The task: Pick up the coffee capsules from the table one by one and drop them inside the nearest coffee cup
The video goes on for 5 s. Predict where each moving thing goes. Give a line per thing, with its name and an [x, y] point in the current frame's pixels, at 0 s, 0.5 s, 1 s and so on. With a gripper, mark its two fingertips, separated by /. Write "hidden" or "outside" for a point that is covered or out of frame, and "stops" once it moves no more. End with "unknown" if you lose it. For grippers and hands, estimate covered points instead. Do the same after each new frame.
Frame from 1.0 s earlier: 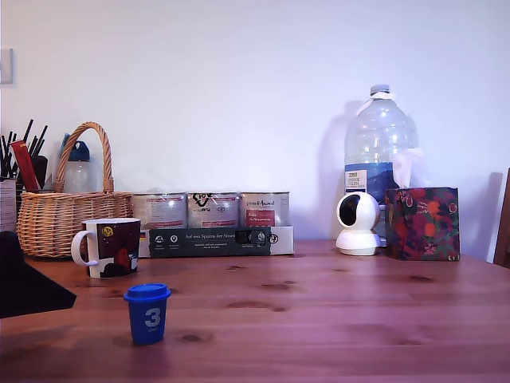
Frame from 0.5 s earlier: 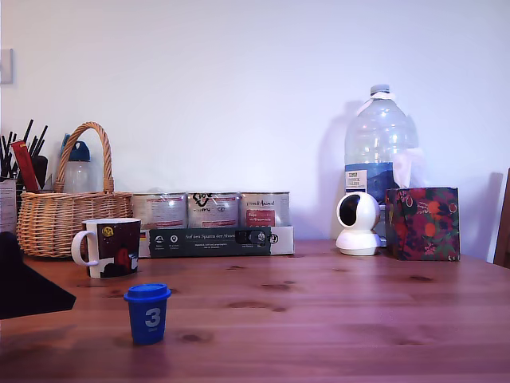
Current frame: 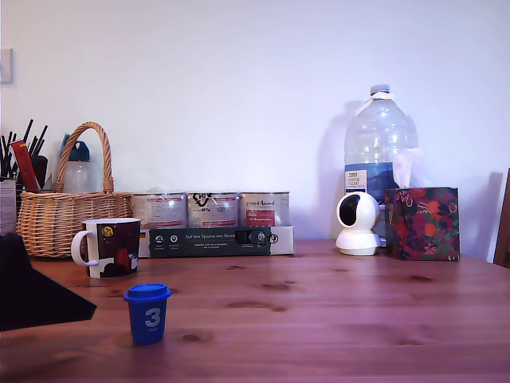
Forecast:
blue coffee capsule: [147, 313] [147, 313] [147, 313] [147, 313] [147, 312] [148, 259] [128, 207] [95, 180] [62, 152] [73, 155] [95, 166]
gripper: [70, 304]/[90, 309] [93, 321]/[107, 336] [120, 313]/[136, 325] [147, 324]/[163, 337] [149, 327]/[159, 335] [149, 310]/[157, 316] [113, 207]/[123, 210] [41, 185]/[56, 187] [43, 172]/[58, 173] [77, 186]/[91, 185] [90, 180]/[103, 179]

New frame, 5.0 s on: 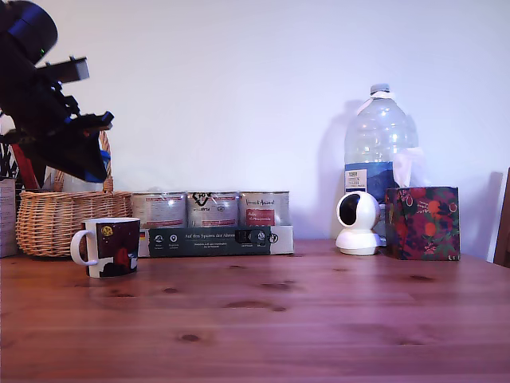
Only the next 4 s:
blue coffee capsule: [95, 166] [106, 176] [104, 198] [103, 200] hidden hidden hidden hidden hidden
gripper: [90, 180]/[103, 179] [101, 190]/[113, 189] [97, 213]/[110, 212] [96, 214]/[109, 213] [86, 218]/[114, 215] [92, 210]/[116, 205] [104, 154]/[107, 153] [65, 138]/[65, 138] [6, 165]/[7, 165]

